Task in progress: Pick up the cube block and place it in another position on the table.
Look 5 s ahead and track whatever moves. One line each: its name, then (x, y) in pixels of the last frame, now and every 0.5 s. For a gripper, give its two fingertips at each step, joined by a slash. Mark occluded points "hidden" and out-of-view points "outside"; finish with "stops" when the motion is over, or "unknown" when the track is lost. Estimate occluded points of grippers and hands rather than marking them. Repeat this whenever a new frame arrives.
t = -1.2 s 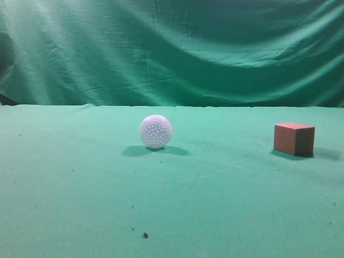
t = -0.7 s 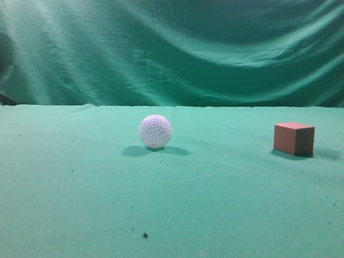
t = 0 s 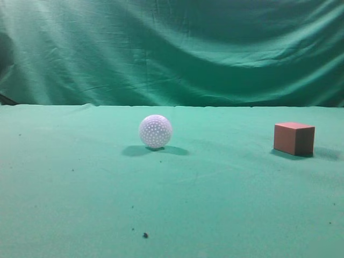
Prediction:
red cube block: (294, 139) (294, 139) (294, 139) (294, 139) (294, 139) (287, 135) (284, 126) (282, 117) (283, 119) stops
black robot gripper: outside outside outside outside (286, 121)/(326, 113) (282, 143)/(310, 138) (278, 134)/(303, 131) (273, 121)/(299, 120) (286, 48)/(299, 48) outside outside

